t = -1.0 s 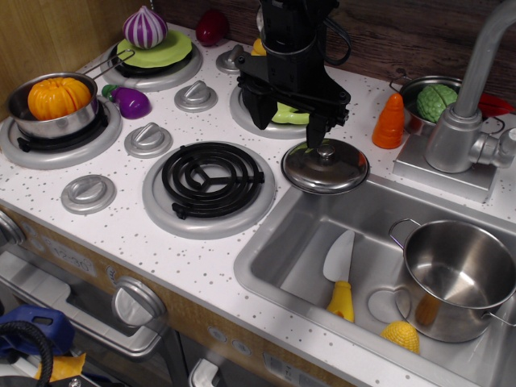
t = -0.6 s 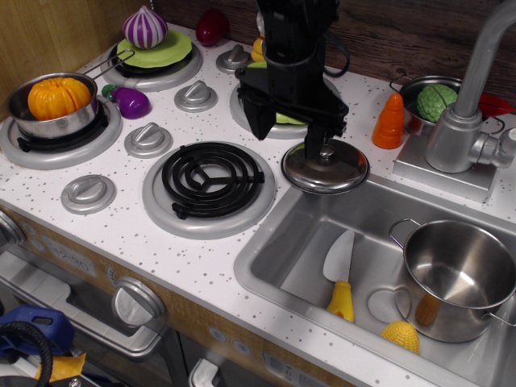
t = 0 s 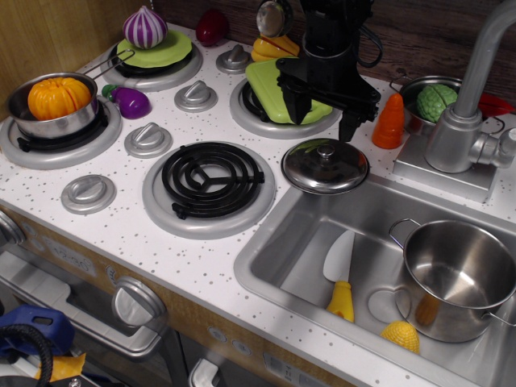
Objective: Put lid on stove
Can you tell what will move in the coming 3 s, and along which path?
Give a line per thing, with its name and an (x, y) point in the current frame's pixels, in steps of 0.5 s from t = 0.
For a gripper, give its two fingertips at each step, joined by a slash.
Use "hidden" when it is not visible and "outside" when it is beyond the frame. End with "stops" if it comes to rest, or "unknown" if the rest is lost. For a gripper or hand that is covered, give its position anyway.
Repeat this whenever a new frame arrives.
round steel pot lid: (325, 166) (325, 166) (325, 166) (322, 164) (324, 171) (275, 165) (234, 175)
black robot gripper: (298, 123)/(344, 141) (309, 134)/(354, 149) (303, 145)/(347, 159) (313, 152)/(333, 157) (318, 156)/(338, 160) (270, 149)/(289, 154) (227, 159)/(250, 164)

